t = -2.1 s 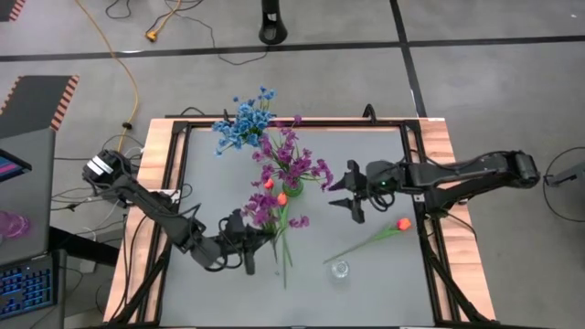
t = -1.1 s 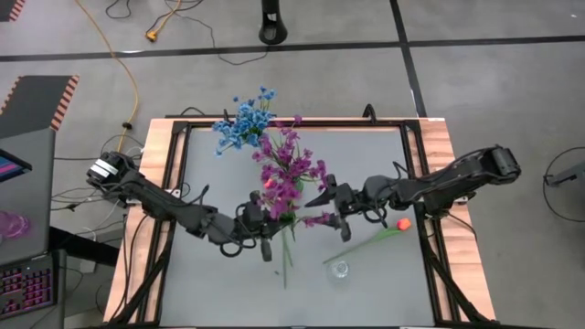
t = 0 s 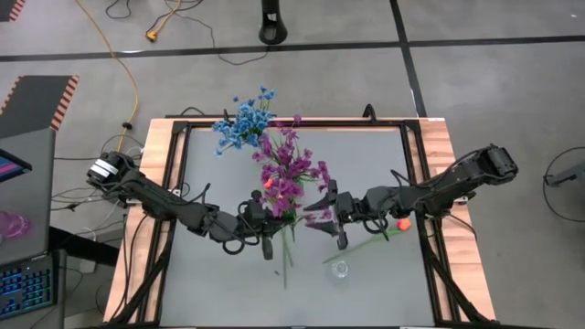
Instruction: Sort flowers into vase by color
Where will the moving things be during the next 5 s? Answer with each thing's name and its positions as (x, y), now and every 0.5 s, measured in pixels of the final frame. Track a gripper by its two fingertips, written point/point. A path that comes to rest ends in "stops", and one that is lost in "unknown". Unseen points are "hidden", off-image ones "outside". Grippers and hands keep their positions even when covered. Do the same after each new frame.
purple flower bunch: (287, 200) (285, 202) (282, 203) (285, 203) (299, 197) (331, 184) (363, 170) (379, 149) (363, 135) (341, 131) (321, 140)
robot's right gripper: (306, 225)/(304, 210) (307, 226)/(304, 211) (292, 230)/(291, 215) (286, 224)/(285, 211) (286, 218)/(286, 216) (306, 217)/(306, 216) (344, 193)/(344, 191) (361, 154)/(362, 153) (343, 145)/(343, 144) (322, 139)/(322, 138) (306, 148)/(306, 147)

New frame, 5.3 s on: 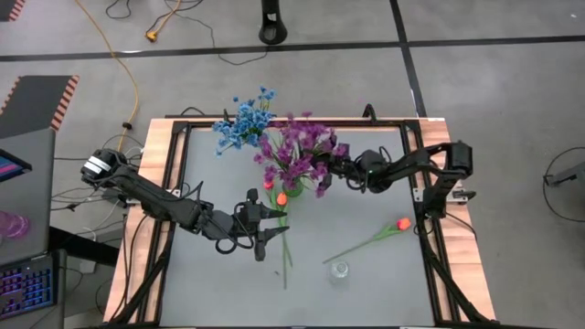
purple flower bunch: (309, 144) (299, 149) (299, 153) stops
orange tulip: (278, 216) (278, 216) (278, 216) (278, 216) (278, 216) (278, 216) (278, 216) (277, 216) (272, 215) (268, 217) (266, 231)
robot's left gripper: (287, 215)/(289, 226) (287, 215)/(289, 226) (287, 215)/(289, 226) (286, 215)/(289, 227) (276, 212)/(281, 219) (269, 201)/(276, 206) (267, 196)/(275, 199) (271, 197)/(278, 200) (272, 197)/(276, 199) (273, 198)/(273, 198) (277, 219)/(277, 219)
robot's right gripper: (301, 154)/(302, 152) (298, 159)/(298, 157) (297, 166)/(299, 159) (308, 172)/(311, 161) (327, 173)/(330, 162) (327, 178)/(329, 167) stops

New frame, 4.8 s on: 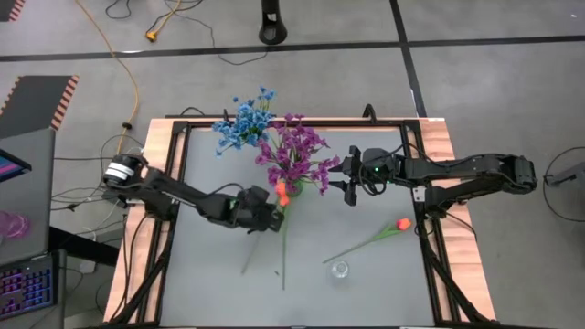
orange tulip: (266, 221) (279, 236) (305, 240) (331, 251) (341, 260) (348, 260) (356, 261) (360, 262) (364, 265) stops
robot's left gripper: (275, 206)/(275, 206) (288, 233)/(288, 233) (309, 232)/(309, 232) (342, 251)/(342, 251) (345, 264)/(345, 264) (354, 260)/(354, 260) (361, 262)/(361, 262) (362, 252)/(362, 258) (349, 244)/(348, 257) (321, 233)/(322, 243) (307, 235)/(308, 244)
robot's right gripper: (326, 183)/(328, 171) (326, 183)/(328, 171) (329, 181)/(331, 170) (335, 181)/(337, 170) (335, 182)/(337, 171) (335, 182)/(337, 171) (335, 183)/(338, 172) (335, 183)/(338, 172) (344, 185)/(346, 175) (358, 203)/(362, 198) (371, 226)/(379, 223)

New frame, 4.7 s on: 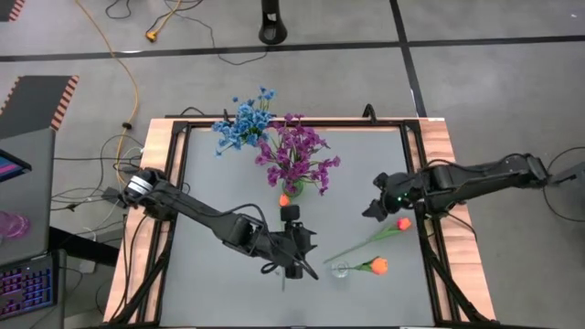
orange tulip: (367, 267) (367, 266) (367, 266) (367, 266) (367, 266) (367, 266) (367, 266) (375, 275) (386, 287) stops
orange tulip: (377, 238) (377, 238) (377, 238) (377, 238) (376, 238) (373, 239) (373, 238) (373, 232) (372, 218) (371, 204) (372, 187)
clear glass vase: (339, 271) (339, 271) (339, 271) (339, 271) (339, 271) (339, 271) (339, 271) (346, 276) (356, 281) stops
robot's left gripper: (315, 234)/(316, 244) (302, 233)/(303, 242) (299, 235)/(300, 244) (302, 243)/(302, 252) (303, 245)/(301, 253) (303, 244)/(301, 252) (304, 236)/(303, 245) (284, 220)/(284, 229) (264, 211)/(265, 221) (266, 217)/(266, 226) (266, 218)/(266, 228)
robot's right gripper: (363, 215)/(368, 211) (373, 231)/(383, 228) (379, 237)/(390, 238) (377, 236)/(390, 239) (376, 236)/(388, 239) (375, 233)/(380, 235) (377, 231)/(379, 232) (377, 220)/(379, 220) (375, 207)/(377, 208) (371, 191)/(373, 192) (370, 174)/(371, 173)

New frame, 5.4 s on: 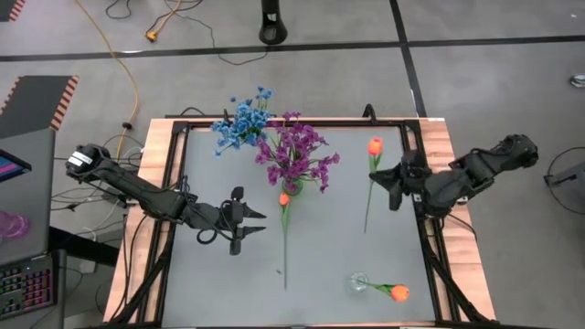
orange tulip: (372, 174) (371, 202) (368, 226) (365, 236) (364, 239) (364, 240) (365, 240) (365, 240) (366, 252) (363, 256) (361, 259)
robot's right gripper: (370, 175)/(371, 173) (373, 201)/(373, 199) (362, 226)/(362, 223) (364, 237)/(364, 235) (364, 238)/(364, 235) (364, 241)/(364, 238) (364, 240)/(364, 238) (364, 240)/(364, 237) (367, 254)/(366, 252) (368, 258)/(366, 250) (373, 261)/(369, 248)

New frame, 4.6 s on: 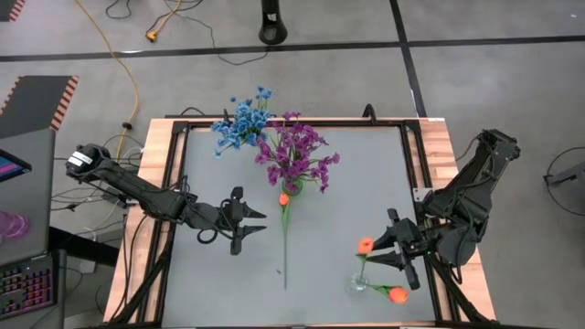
robot's left gripper: (266, 218)/(266, 227) (266, 218)/(266, 227) (266, 218)/(266, 227) (265, 215)/(267, 222) (274, 215)/(278, 221) stops
robot's right gripper: (368, 259)/(366, 249) (375, 258)/(372, 246) (386, 212)/(384, 203) (386, 186)/(386, 184) (381, 186)/(381, 185) (377, 186)/(377, 185) (373, 185)/(373, 184) (372, 187)/(372, 186) (372, 188)/(372, 187) (368, 191)/(368, 190) (367, 179)/(368, 178)

